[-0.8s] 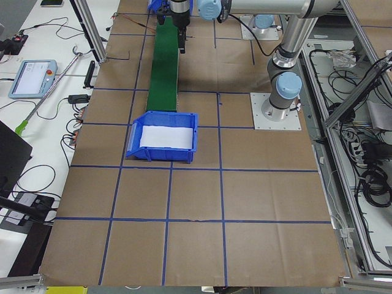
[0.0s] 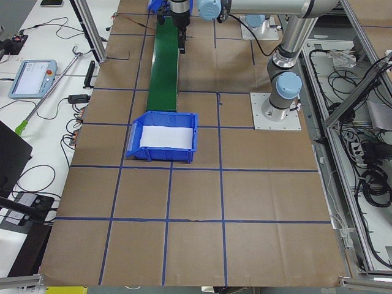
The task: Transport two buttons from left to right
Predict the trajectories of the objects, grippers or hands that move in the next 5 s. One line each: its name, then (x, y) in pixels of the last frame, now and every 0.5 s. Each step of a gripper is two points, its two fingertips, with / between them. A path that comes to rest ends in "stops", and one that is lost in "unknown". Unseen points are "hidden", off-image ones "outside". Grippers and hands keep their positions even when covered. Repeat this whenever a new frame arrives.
robot's right gripper: outside outside (167, 2)/outside (166, 2)/outside outside outside outside outside outside stops

